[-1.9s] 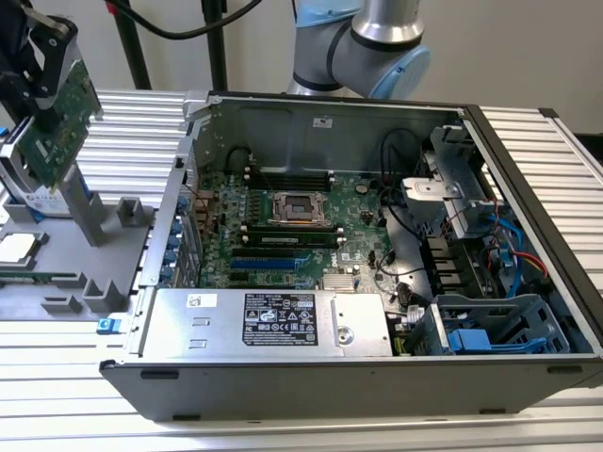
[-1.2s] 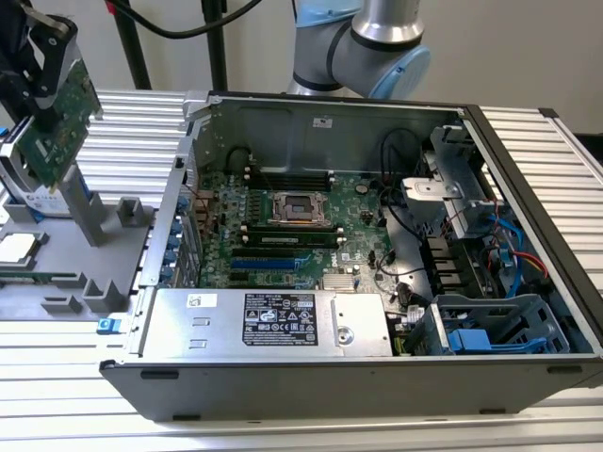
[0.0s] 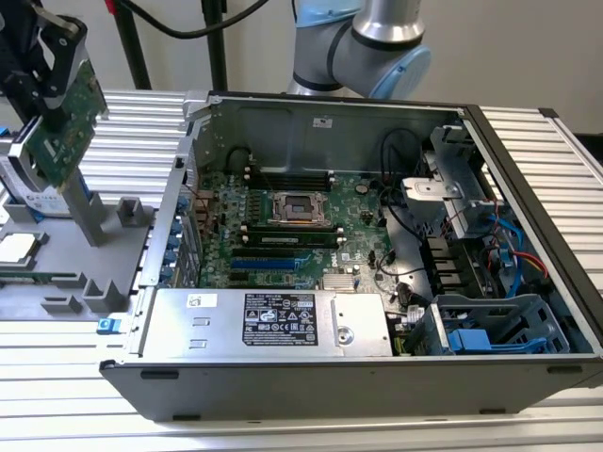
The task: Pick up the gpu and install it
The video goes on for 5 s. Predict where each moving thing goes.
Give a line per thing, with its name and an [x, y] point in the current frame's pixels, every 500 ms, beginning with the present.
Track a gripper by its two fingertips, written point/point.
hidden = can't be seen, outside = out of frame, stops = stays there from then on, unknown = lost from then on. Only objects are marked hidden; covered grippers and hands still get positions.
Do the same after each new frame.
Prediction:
green graphics card: [59, 129] [67, 130] [76, 130] [85, 131] [90, 131] [96, 131] [102, 132] [107, 132] [107, 132] [107, 132] [113, 132]
gripper: [47, 122]/[47, 122] [56, 122]/[56, 122] [65, 123]/[65, 123] [74, 123]/[74, 123] [84, 124]/[84, 124] [93, 124]/[93, 124] [98, 124]/[98, 124] [98, 124]/[98, 124] [98, 123]/[98, 123] [98, 123]/[98, 123] [105, 123]/[105, 123]

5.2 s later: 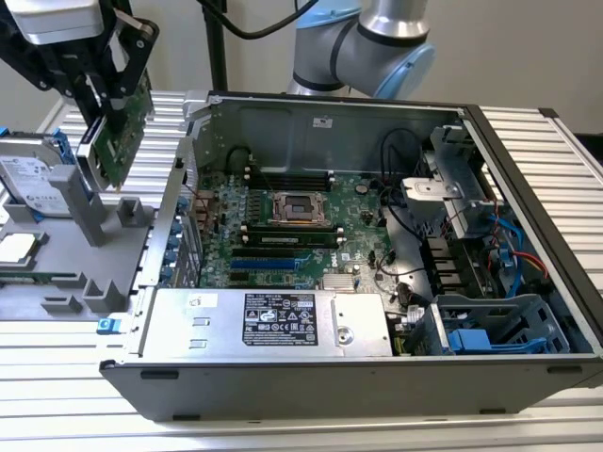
green graphics card: [116, 133] [122, 133] [127, 133] [128, 133] [129, 133] [130, 134] [134, 134] [139, 134] stops
gripper: [108, 123]/[108, 123] [115, 124]/[115, 124] [121, 124]/[121, 124] [121, 124]/[121, 124] [122, 124]/[122, 124] [123, 124]/[123, 124] [127, 124]/[127, 124] [132, 124]/[132, 124] [135, 124]/[135, 124] stops

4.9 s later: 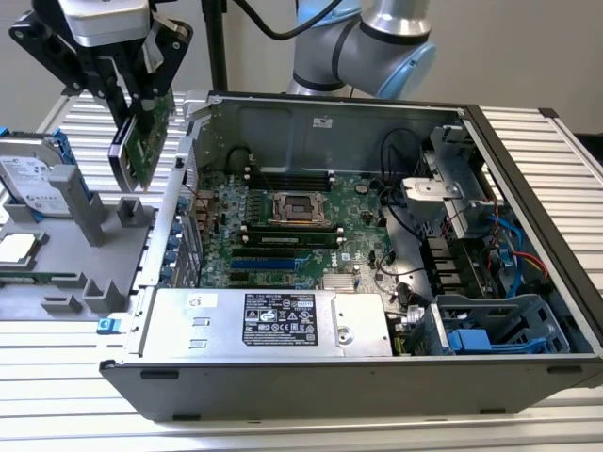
green graphics card: [143, 134] [144, 134] [145, 134] [145, 134] [148, 135] [154, 135] [160, 135] [166, 135] [171, 135] [176, 136] [181, 136]
gripper: [137, 124]/[137, 124] [137, 124]/[137, 124] [139, 124]/[139, 124] [140, 124]/[140, 124] [142, 125]/[142, 125] [147, 125]/[147, 125] [154, 125]/[154, 125] [160, 125]/[160, 125] [166, 125]/[166, 125] [171, 126]/[171, 126] [177, 126]/[177, 126]

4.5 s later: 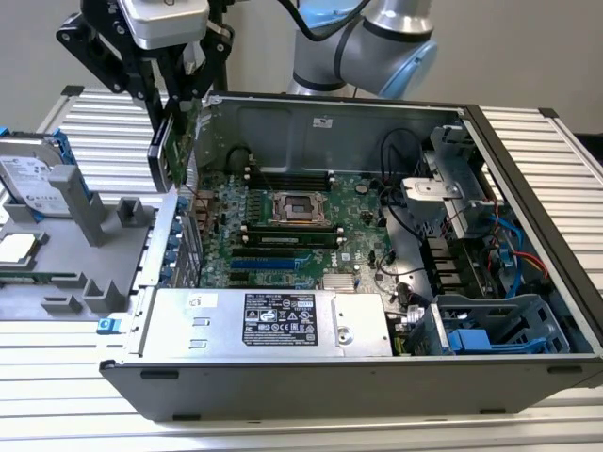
green graphics card: [176, 136] [181, 136] [187, 136] [191, 136] [195, 136] [200, 137] [204, 137] [209, 137] [213, 137] [218, 137] [223, 137]
gripper: [171, 126]/[171, 126] [177, 126]/[177, 126] [182, 126]/[182, 126] [187, 126]/[187, 126] [192, 126]/[192, 126] [197, 127]/[197, 127] [202, 127]/[202, 127] [207, 127]/[207, 127] [212, 127]/[212, 127] [217, 127]/[217, 127] [223, 128]/[223, 128]

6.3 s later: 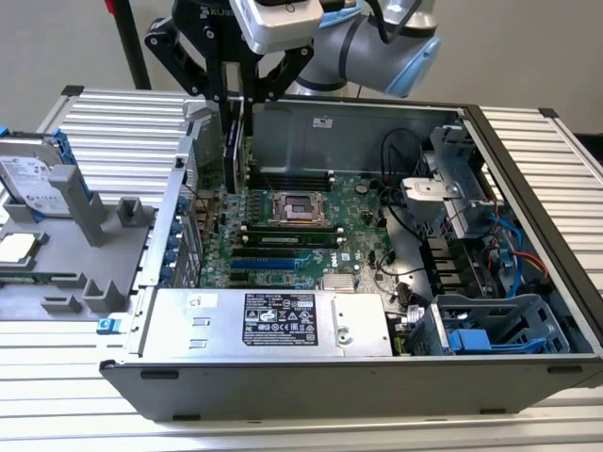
green graphics card: [237, 137] [243, 137] [248, 137] [252, 137] [257, 138] [262, 138] [267, 138] [271, 138] [273, 138] stops
gripper: [238, 128]/[238, 128] [243, 129]/[243, 129] [248, 129]/[248, 129] [253, 129]/[253, 129] [258, 129]/[258, 129] [262, 129]/[262, 129] [268, 130]/[268, 130] [272, 130]/[272, 130] stops

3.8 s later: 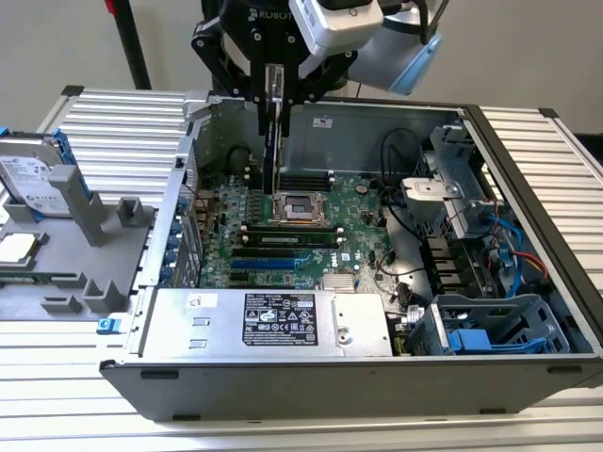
green graphics card: [273, 138] [274, 138] [276, 138] [280, 138] [285, 138] [291, 138] [298, 139] [304, 139] [308, 139] stops
gripper: [273, 130]/[273, 130] [275, 130]/[275, 130] [275, 130]/[275, 130] [280, 130]/[280, 130] [284, 130]/[284, 130] [290, 131]/[290, 131] [297, 131]/[297, 131] [303, 131]/[303, 131] [309, 131]/[309, 131] stops

